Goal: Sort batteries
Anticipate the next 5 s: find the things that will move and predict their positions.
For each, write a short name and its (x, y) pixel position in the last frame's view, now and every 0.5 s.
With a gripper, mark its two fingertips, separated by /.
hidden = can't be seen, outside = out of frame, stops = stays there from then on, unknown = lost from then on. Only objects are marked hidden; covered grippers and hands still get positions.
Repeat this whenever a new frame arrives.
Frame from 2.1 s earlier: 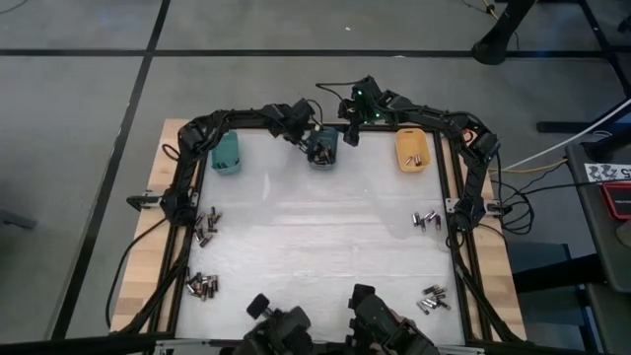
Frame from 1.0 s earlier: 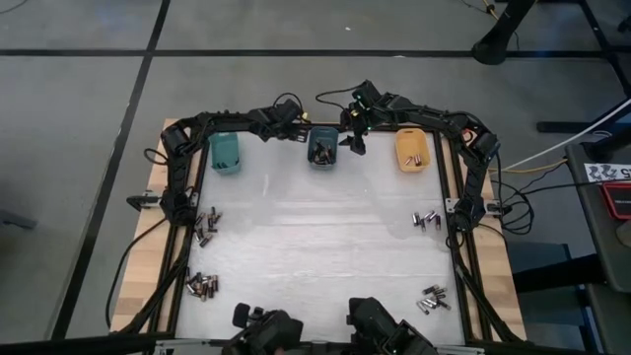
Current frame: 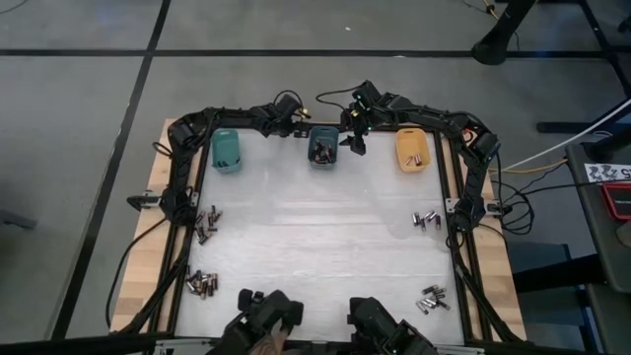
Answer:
robot's left gripper: (284, 127)/(296, 129) (282, 128)/(294, 130) (280, 126)/(292, 126) (278, 125)/(290, 125) (279, 125)/(289, 126) (275, 126)/(285, 129) (250, 139)/(260, 146) (221, 143)/(232, 149) (220, 148)/(231, 153) (221, 143)/(231, 148) (214, 134)/(226, 137)

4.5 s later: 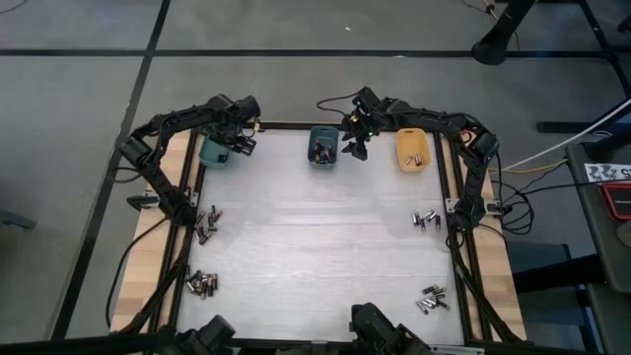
green bin: (216, 147) (216, 147) (218, 147) (221, 146) (224, 145) (227, 144) stops
robot's left gripper: (221, 143)/(231, 148) (214, 134)/(226, 137) (213, 135)/(228, 139) (214, 137)/(227, 140) (232, 145)/(232, 145) (242, 140)/(242, 140) (244, 127)/(244, 127) (257, 129)/(257, 129) (280, 187)/(280, 187) (273, 237)/(273, 237) (284, 244)/(284, 244)
robot's right gripper: (341, 153)/(342, 142) (342, 154)/(341, 143) (342, 154)/(342, 143) (342, 154)/(342, 143) (342, 155)/(342, 144) (342, 155)/(342, 144) (342, 155)/(342, 144) (333, 150)/(333, 138) (318, 220)/(310, 208) (340, 274)/(338, 259) (412, 292)/(418, 277)

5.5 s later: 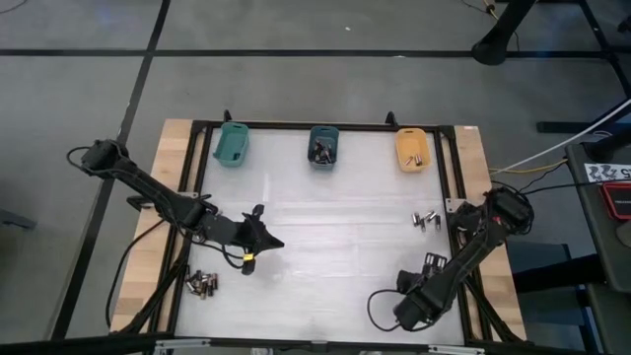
robot's left gripper: (284, 245)/(284, 245) (286, 241)/(286, 241) (289, 229)/(289, 229) (295, 199)/(295, 199) (289, 187)/(289, 187) (290, 186)/(290, 186) (288, 178)/(288, 178) (284, 170)/(284, 170) (290, 171)/(291, 176) (302, 171)/(305, 184) (302, 172)/(304, 185)
robot's right gripper: (429, 295)/(433, 279) (430, 294)/(432, 278) (426, 286)/(426, 279) (405, 267)/(404, 264) (346, 224)/(346, 221) (324, 158)/(325, 156) (320, 142)/(322, 139) (325, 147)/(328, 143) (378, 162)/(383, 157) (410, 216)/(420, 211) (413, 230)/(427, 221)

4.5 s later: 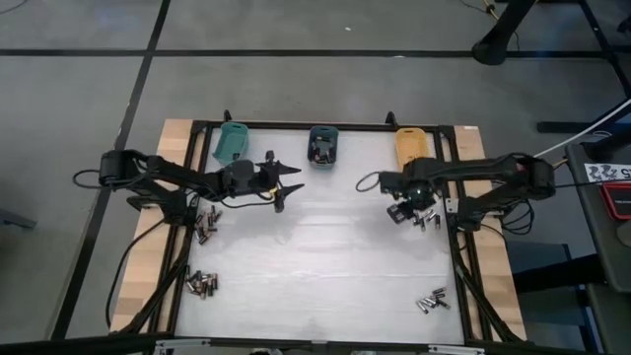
battery: (415, 220) hidden hidden hidden hidden hidden hidden (381, 216) (372, 215) (365, 215) (357, 215)
battery: (423, 225) hidden hidden hidden hidden (408, 219) stops
robot's right gripper: (410, 216)/(420, 211) (413, 230)/(427, 221) (416, 234)/(429, 225) (414, 231)/(415, 231) (399, 226)/(399, 225) (382, 222)/(392, 214) (375, 226)/(384, 219) (362, 212)/(362, 211) (380, 163)/(381, 162) (405, 148)/(406, 148) (408, 156)/(414, 153)

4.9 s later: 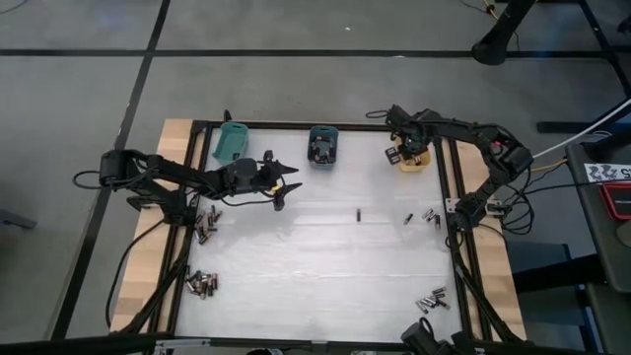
battery: (359, 215) (350, 214) (341, 214) hidden hidden hidden hidden (279, 173) (280, 179) (282, 198) (282, 198)
robot's left gripper: (299, 171)/(302, 183) (300, 173)/(303, 185) (300, 173)/(302, 186) (300, 173)/(303, 185) (300, 173)/(303, 186) (284, 158)/(290, 168) (255, 142)/(264, 150) (270, 156)/(274, 167) (274, 185)/(273, 199) (279, 191)/(278, 204) (285, 195)/(284, 208)
robot's right gripper: (409, 155)/(414, 153) (402, 149)/(410, 145) (354, 173)/(361, 168) (328, 205)/(336, 201) (324, 220)/(330, 216) (324, 214)/(325, 213) (299, 191)/(300, 190) (280, 172)/(280, 171) (282, 181)/(282, 180) (284, 199)/(284, 198) (284, 199)/(283, 198)

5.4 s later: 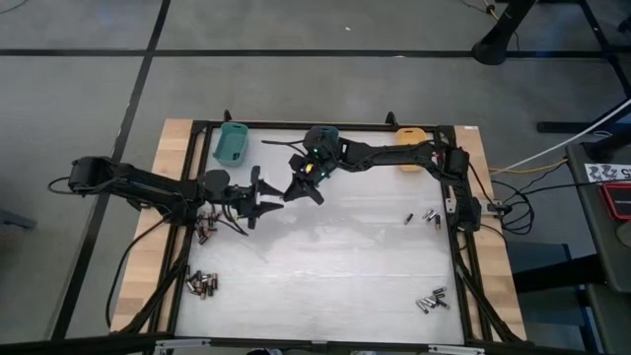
battery: (282, 198) (283, 199) (281, 192) (274, 158) hidden hidden hidden hidden hidden hidden hidden
robot's left gripper: (286, 196)/(284, 206) (285, 199)/(285, 202) (285, 199)/(285, 201) (278, 168)/(278, 169) (237, 138)/(238, 139) (230, 142)/(236, 144) (263, 147)/(268, 153) (277, 168)/(280, 178) stops
robot's right gripper: (284, 199)/(283, 198) (284, 200)/(284, 199) (284, 200)/(283, 197) (293, 174)/(292, 168) (301, 172)/(301, 165) (309, 178)/(309, 170) (371, 210)/(376, 200) (412, 231)/(422, 224) (402, 209)/(414, 207) (401, 217)/(412, 217) (402, 221)/(404, 220)

